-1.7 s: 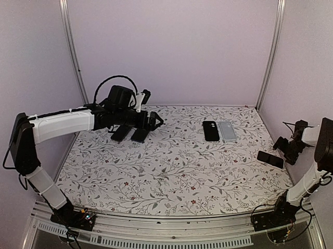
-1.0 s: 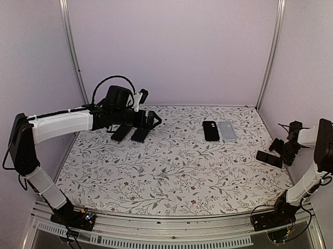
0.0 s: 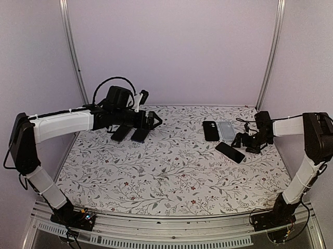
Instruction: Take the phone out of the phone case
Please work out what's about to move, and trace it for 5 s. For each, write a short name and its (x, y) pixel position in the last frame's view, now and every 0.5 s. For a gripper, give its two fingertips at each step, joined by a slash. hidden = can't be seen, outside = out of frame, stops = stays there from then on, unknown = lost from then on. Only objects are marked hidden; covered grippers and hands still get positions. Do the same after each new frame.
black phone: (230, 153) (221, 154) (218, 154) (216, 154) (193, 153) (180, 148) (177, 146) (176, 143) (175, 136) (171, 125) (167, 119)
pink phone case: (230, 153) (221, 154) (218, 155) (216, 155) (193, 153) (180, 149) (177, 146) (176, 144) (175, 136) (171, 126) (167, 120)
robot's left gripper: (146, 121)/(161, 122) (146, 122)/(162, 123) (151, 127)/(166, 124) (159, 135)/(172, 128) (162, 140)/(173, 130) (160, 146)/(167, 134) (167, 142)/(170, 133) (169, 137)/(170, 135) (165, 126)/(165, 125) (160, 115)/(160, 114) (156, 113)/(156, 111)
robot's right gripper: (232, 145)/(246, 150) (214, 157)/(230, 158) (209, 162)/(228, 161) (208, 162)/(224, 160) (187, 159)/(202, 156) (179, 155)/(193, 151) (173, 153)/(188, 148) (173, 152)/(187, 147) (169, 137)/(185, 134) (177, 133)/(186, 134) (177, 129)/(182, 130)

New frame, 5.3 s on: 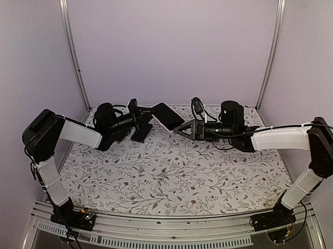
black phone: (168, 117) (170, 117) (169, 115) (168, 113) (167, 110) (168, 107) (170, 102) (175, 103) (182, 111) (186, 121) (182, 123)
pink phone case: (168, 117) (170, 118) (169, 116) (168, 113) (167, 110) (168, 108) (170, 103) (175, 104) (182, 112) (186, 122) (184, 125)
robot's left gripper: (156, 112)/(156, 110) (158, 112)/(157, 110) (157, 113)/(156, 111) (156, 111)/(155, 109) (154, 106)/(154, 104) (156, 105)/(155, 103) (157, 103)/(157, 102) (160, 102)/(160, 100) (166, 115)/(166, 111) (160, 135)/(168, 128) (174, 123)/(188, 124)
robot's right gripper: (174, 131)/(178, 132) (174, 130)/(177, 131) (174, 129)/(178, 129) (174, 127)/(178, 127) (175, 126)/(178, 128) (178, 122)/(180, 125) (182, 117)/(183, 121) (184, 111)/(184, 113) (185, 111)/(185, 112) (191, 120)/(192, 121) (186, 122)/(187, 123)

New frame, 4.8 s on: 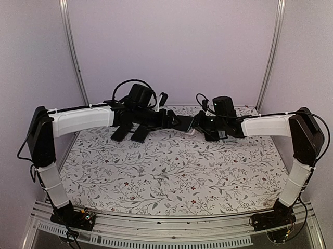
black phone: (183, 123) (181, 124) (181, 125) (179, 124) (168, 124) (162, 131) (163, 136) (161, 136) (161, 136) (166, 135) (166, 135)
pink phone case: (184, 125) (183, 125) (183, 126) (186, 127) (203, 126) (231, 118) (247, 118) (247, 126) (244, 132) stops
robot's left gripper: (168, 126)/(181, 124) (176, 126)/(190, 129) (179, 125)/(186, 128) (177, 125)/(180, 126) (161, 105)/(164, 106) (170, 123)/(171, 125) (169, 129)/(170, 131) (163, 129)/(163, 131) (160, 131)/(161, 138) (157, 123)/(164, 141) (155, 114)/(168, 129)
robot's right gripper: (188, 122)/(189, 123) (185, 122)/(186, 123) (184, 123)/(185, 124) (188, 125)/(189, 127) (206, 123)/(207, 125) (237, 118)/(238, 120) (251, 118)/(251, 119) (250, 125)/(250, 127) (247, 128)/(248, 136) (248, 127)/(252, 143) (251, 127)/(261, 141)

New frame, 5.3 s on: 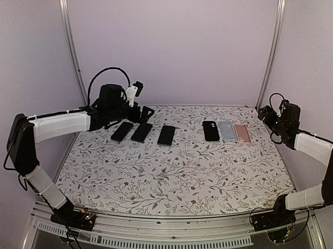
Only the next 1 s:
robot's left gripper: (137, 105)/(153, 112) (97, 118)/(113, 118) (72, 132)/(89, 129)
robot's right gripper: (260, 110)/(272, 122) (257, 124)/(273, 128) (255, 129)/(271, 130)

